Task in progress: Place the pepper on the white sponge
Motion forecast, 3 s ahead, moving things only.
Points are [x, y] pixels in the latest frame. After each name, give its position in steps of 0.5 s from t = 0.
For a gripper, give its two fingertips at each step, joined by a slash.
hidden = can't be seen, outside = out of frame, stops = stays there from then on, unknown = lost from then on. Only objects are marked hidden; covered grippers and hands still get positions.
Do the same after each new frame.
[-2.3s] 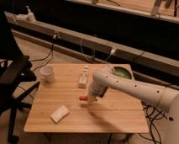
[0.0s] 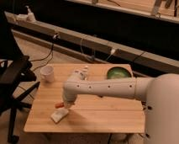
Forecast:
red pepper: [64, 105] [65, 105] [62, 107] [60, 108] [59, 108] [59, 110] [59, 113]
robot's right gripper: [67, 108]/[65, 101] [67, 108]/[65, 101] [65, 107]/[64, 105] [61, 106]/[60, 105] [62, 112]/[60, 105] [63, 119]/[60, 104] [63, 119]/[59, 101]

